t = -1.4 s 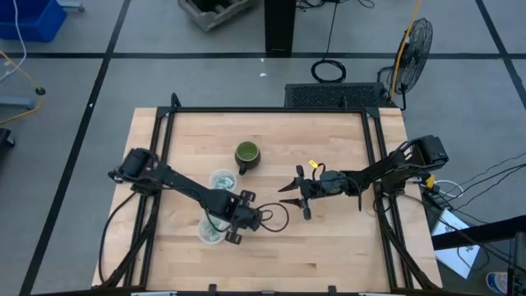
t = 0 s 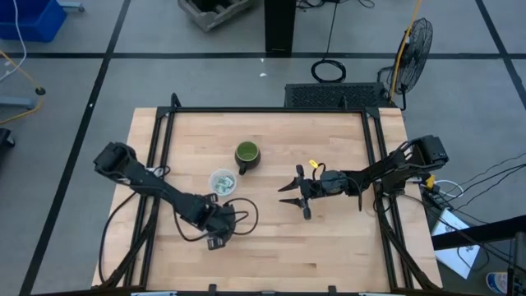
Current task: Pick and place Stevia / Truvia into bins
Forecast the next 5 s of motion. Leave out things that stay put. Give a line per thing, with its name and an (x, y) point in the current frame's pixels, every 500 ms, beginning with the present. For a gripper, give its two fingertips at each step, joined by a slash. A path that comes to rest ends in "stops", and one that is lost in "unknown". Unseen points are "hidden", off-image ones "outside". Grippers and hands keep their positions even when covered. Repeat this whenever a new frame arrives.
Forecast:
robot's left gripper: (220, 221)/(222, 228) (227, 223)/(228, 228) (229, 184)/(229, 189) (196, 158)/(199, 163) (188, 159)/(189, 164) (189, 163)/(189, 168) (175, 160)/(174, 165) (196, 180)/(194, 185) (201, 183)/(200, 188) stops
robot's right gripper: (279, 200)/(278, 191) (280, 199)/(278, 190) (310, 185)/(308, 176) (322, 183)/(320, 174) (321, 186)/(319, 178) (325, 187)/(324, 179) (342, 177)/(340, 169) (341, 179)/(339, 170) (333, 181)/(331, 173) stops

